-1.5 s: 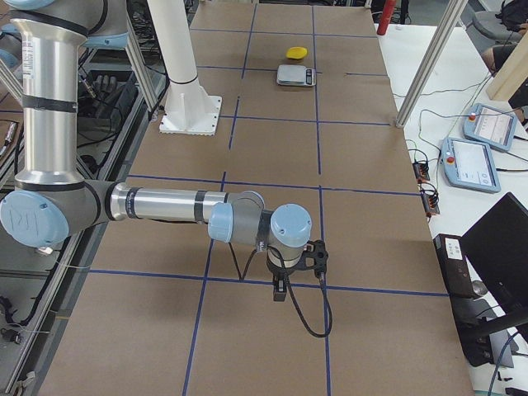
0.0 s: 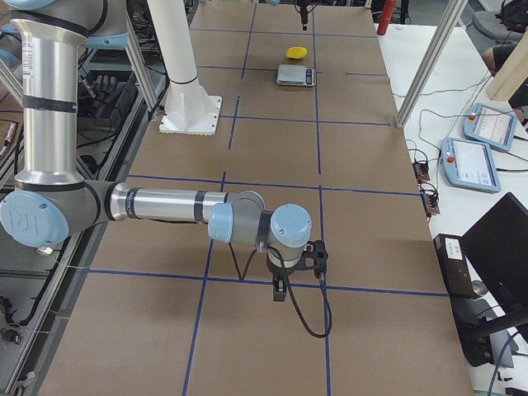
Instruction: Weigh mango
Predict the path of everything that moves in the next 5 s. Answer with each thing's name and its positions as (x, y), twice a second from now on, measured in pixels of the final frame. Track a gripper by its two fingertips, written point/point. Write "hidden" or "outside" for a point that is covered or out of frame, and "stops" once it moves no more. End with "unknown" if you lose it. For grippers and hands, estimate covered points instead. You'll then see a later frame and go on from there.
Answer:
yellow mango: (296, 53) (296, 53) (296, 53) (296, 53) (297, 45) (298, 24) (298, 35) (298, 50) (297, 60) (296, 63) (295, 66)
right gripper: (304, 31)/(304, 26) (301, 41)/(301, 36) (298, 51)/(298, 46) (295, 58)/(295, 53) (294, 51)/(294, 47) (295, 31)/(295, 27) (296, 41)/(296, 37) (296, 57)/(296, 53) (297, 62)/(297, 58) (300, 56)/(300, 51) (303, 49)/(303, 44)

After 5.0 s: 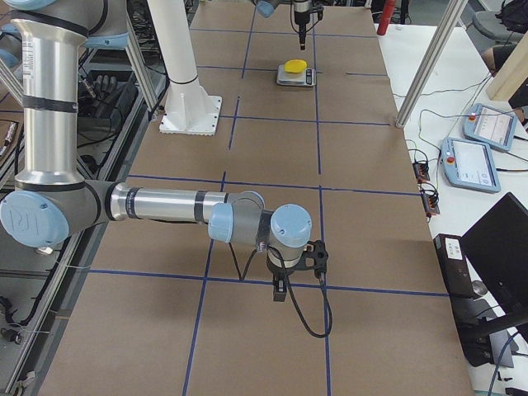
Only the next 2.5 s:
right gripper: (303, 49)/(303, 45) (312, 26)/(311, 22) outside outside outside outside

